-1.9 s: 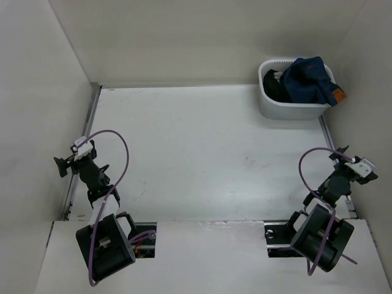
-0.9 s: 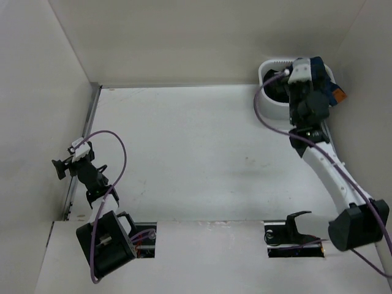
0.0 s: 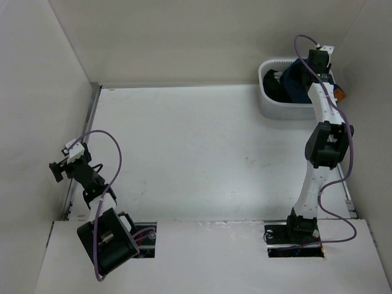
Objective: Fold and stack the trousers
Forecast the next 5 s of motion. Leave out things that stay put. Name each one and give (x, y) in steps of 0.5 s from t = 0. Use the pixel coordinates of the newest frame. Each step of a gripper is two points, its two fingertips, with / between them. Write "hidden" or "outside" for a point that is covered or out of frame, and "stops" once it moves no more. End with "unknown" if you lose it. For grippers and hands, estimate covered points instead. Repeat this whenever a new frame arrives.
blue denim trousers: (311, 82) (301, 68) (209, 66) (212, 116) (213, 129) (213, 130) (212, 124) (179, 127) (172, 127) stops
robot's left gripper: (49, 163)/(69, 150) (50, 162)/(70, 149) (54, 157)/(75, 145) (58, 90)/(86, 88) (121, 110)/(140, 114) (174, 152)/(185, 166) (198, 158)/(203, 170) (159, 140)/(160, 141) (126, 130)/(135, 140) (117, 129)/(132, 138) (144, 144)/(156, 153)
robot's right gripper: (313, 82)/(320, 83) (318, 61)/(318, 61) outside (209, 82)/(209, 82) (168, 111)/(190, 101) (237, 113)/(256, 115) (234, 123)/(251, 128) (241, 138)/(241, 138) (191, 160)/(207, 149) (197, 150)/(208, 138) (199, 149)/(199, 149)

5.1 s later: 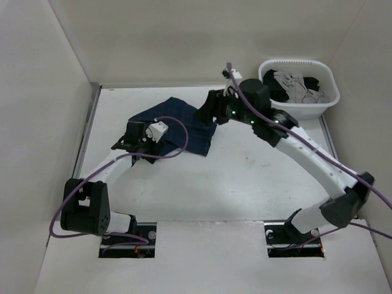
blue denim trousers: (171, 127) (171, 127) (171, 127) (170, 127) (152, 138) (161, 143) (180, 124) (198, 145) (202, 154) stops
robot's left gripper: (143, 145)/(156, 155) (142, 146)/(155, 155) (148, 148)/(161, 157) (159, 153)/(164, 158) (106, 119)/(108, 120) (146, 125)/(147, 127) (135, 93)/(137, 94) (145, 128)/(147, 135) (124, 134)/(132, 146) (130, 145)/(131, 146) (133, 94)/(138, 103)
robot's right gripper: (193, 114)/(204, 112) (201, 129)/(218, 135) (196, 138)/(212, 146) (202, 142)/(202, 142) (189, 125)/(189, 125) (241, 164)/(241, 164) (258, 94)/(258, 94) (272, 134)/(272, 134) (280, 154)/(281, 158) (274, 164)/(279, 183) (274, 164)/(278, 185)

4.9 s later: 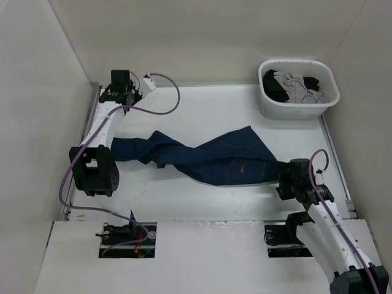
blue denim trousers: (203, 157) (203, 157) (203, 156) (199, 150) (198, 146) (192, 142) (191, 142) (196, 124) (202, 132) (207, 136) (205, 137)
robot's left gripper: (128, 100)/(129, 101) (122, 147)/(133, 165) (128, 155)/(130, 159) (120, 92)/(124, 96) (125, 99)/(137, 113) (141, 141)/(152, 156) (146, 159)/(151, 165) (112, 109)/(112, 110) (112, 128)/(113, 139) (132, 140)/(141, 153) (118, 118)/(119, 119)
robot's right gripper: (273, 167)/(277, 187) (271, 159)/(276, 178) (269, 159)/(274, 178) (274, 160)/(276, 178) (269, 156)/(274, 175) (259, 159)/(263, 176) (262, 167)/(262, 167) (275, 102)/(276, 102) (290, 126)/(290, 127) (297, 133)/(297, 133) (296, 133)/(296, 133)

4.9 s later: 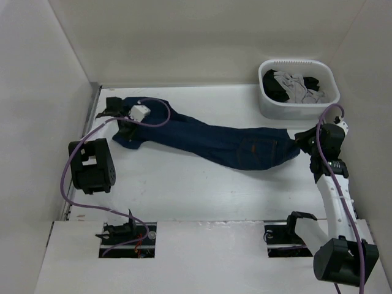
blue denim trousers: (207, 135) (199, 142) (196, 144) (196, 145) (197, 146) (197, 146) (196, 145) (193, 132) (191, 132) (191, 142) (190, 143)
robot's left gripper: (132, 136)/(133, 137) (110, 155)/(117, 164) (88, 148)/(100, 158) (93, 129)/(106, 133) (98, 143)/(109, 144) (106, 151)/(107, 151) (89, 132)/(91, 132) (66, 111)/(67, 111) (72, 145)/(74, 145) (75, 156)/(77, 156) (75, 154)/(77, 154)
robot's right gripper: (297, 133)/(298, 134) (286, 144)/(287, 144) (290, 147)/(291, 147) (291, 149)/(291, 149) (294, 148)/(295, 149) (295, 148)/(299, 168) (284, 152)/(283, 170) (288, 133)/(288, 133) (292, 165)/(292, 178) (246, 133)/(264, 138) (238, 131)/(257, 133)

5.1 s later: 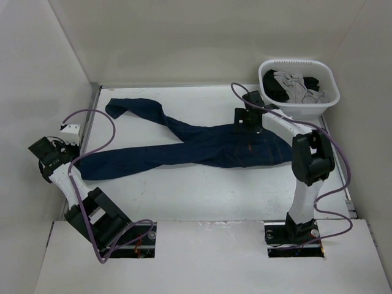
blue denim trousers: (190, 143) (190, 143) (192, 145) (193, 147) (193, 148) (193, 148) (192, 147) (190, 136) (200, 144) (206, 157) (204, 161)
robot's left gripper: (75, 154)/(77, 154) (75, 152)/(77, 152) (76, 147)/(77, 147) (69, 139)/(71, 139) (67, 134)/(69, 135) (79, 128)/(80, 129) (72, 125)/(74, 125) (66, 119)/(68, 120) (70, 129)/(71, 130) (81, 175)/(82, 176) (67, 173)/(78, 184)
robot's right gripper: (238, 131)/(257, 133) (242, 136)/(260, 136) (243, 156)/(244, 156) (250, 185)/(250, 185) (280, 138)/(292, 152) (275, 140)/(284, 155) (268, 155)/(268, 155) (285, 126)/(285, 126) (303, 145)/(304, 145) (301, 184)/(303, 193) (301, 167)/(307, 182)

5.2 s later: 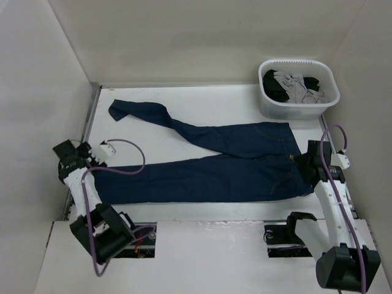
blue denim trousers: (203, 161) (203, 161) (203, 161) (202, 164) (201, 177) (201, 177) (201, 177) (200, 175) stops
robot's left gripper: (76, 158)/(87, 170) (104, 99)/(117, 107) (107, 113)/(121, 117) (113, 117)/(114, 117) (95, 143)/(103, 149) (83, 123)/(96, 129) (104, 128)/(108, 129) (102, 121)/(103, 122) (97, 108)/(98, 109) (103, 121)/(104, 121) (101, 120)/(102, 120)
robot's right gripper: (299, 161)/(306, 175) (292, 131)/(301, 144) (276, 137)/(284, 152) (271, 155)/(271, 155) (278, 176)/(278, 178) (285, 135)/(293, 146) (282, 132)/(292, 144) (287, 134)/(302, 148) (287, 146)/(303, 156) (282, 146)/(298, 155) (283, 151)/(283, 151)

